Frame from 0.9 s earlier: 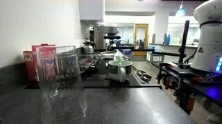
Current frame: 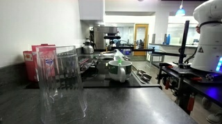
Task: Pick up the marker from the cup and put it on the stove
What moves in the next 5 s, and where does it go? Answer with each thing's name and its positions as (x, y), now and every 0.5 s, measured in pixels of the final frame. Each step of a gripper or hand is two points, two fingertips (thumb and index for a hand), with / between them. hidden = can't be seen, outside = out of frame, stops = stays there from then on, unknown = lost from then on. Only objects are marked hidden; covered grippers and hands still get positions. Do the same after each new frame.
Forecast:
green marker: (120, 66) (120, 66) (120, 66) (120, 66) (120, 66) (120, 66) (119, 66) (118, 66) (116, 54) (115, 42) (112, 46)
human hand: (198, 27)/(197, 29) (195, 35)/(193, 38) outside outside outside outside outside outside (191, 42)/(190, 47) (187, 47)/(186, 51) (187, 52)/(185, 56)
gripper: outside (142, 8)/(154, 7) (128, 31)/(142, 32) (122, 45)/(136, 47) (117, 55)/(128, 57) (112, 63)/(123, 64) (116, 64)/(124, 65) (117, 65)/(120, 65) (115, 53)/(118, 53) (119, 37)/(121, 38) (116, 44)/(118, 45)

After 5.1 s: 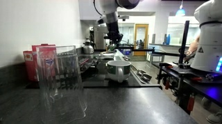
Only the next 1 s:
green marker: (111, 46) (111, 59) (108, 64)
human hand: (187, 52)/(186, 56) (186, 57)/(184, 61) (186, 53)/(184, 58)
gripper: (116, 46)/(117, 46) (115, 55)/(117, 56) (109, 54)/(115, 57)

